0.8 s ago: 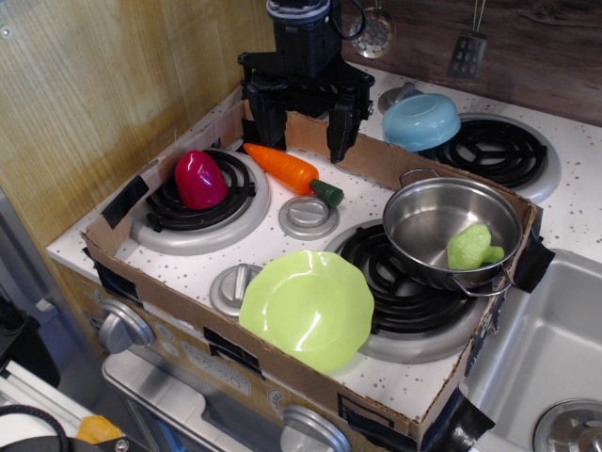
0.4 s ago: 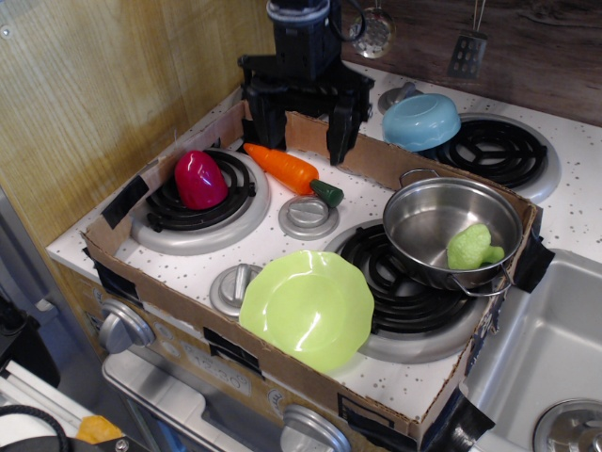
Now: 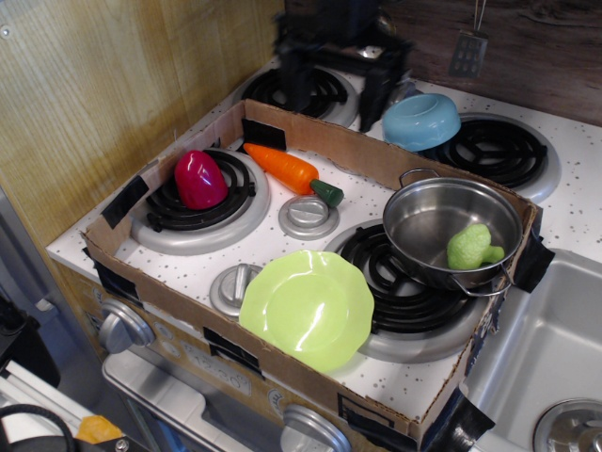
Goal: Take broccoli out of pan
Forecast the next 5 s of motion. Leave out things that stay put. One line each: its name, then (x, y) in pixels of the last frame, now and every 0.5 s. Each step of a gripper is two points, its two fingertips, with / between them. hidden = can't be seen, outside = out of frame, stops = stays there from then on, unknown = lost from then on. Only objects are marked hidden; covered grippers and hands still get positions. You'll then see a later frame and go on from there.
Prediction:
green toy broccoli: (472, 248) (472, 248) (472, 248) (472, 248) (472, 248) (472, 248) (473, 251) (473, 253) (475, 226) (404, 186) (297, 186)
black robot gripper: (297, 111)/(366, 131) (360, 149)/(436, 162) (423, 187)/(507, 193) (412, 198)/(492, 201) (415, 219)/(491, 223) (424, 243)/(497, 246) (436, 258)/(502, 258) (441, 264)/(499, 260) (441, 236)/(497, 230) (371, 194)/(427, 189) (265, 192)/(320, 188)

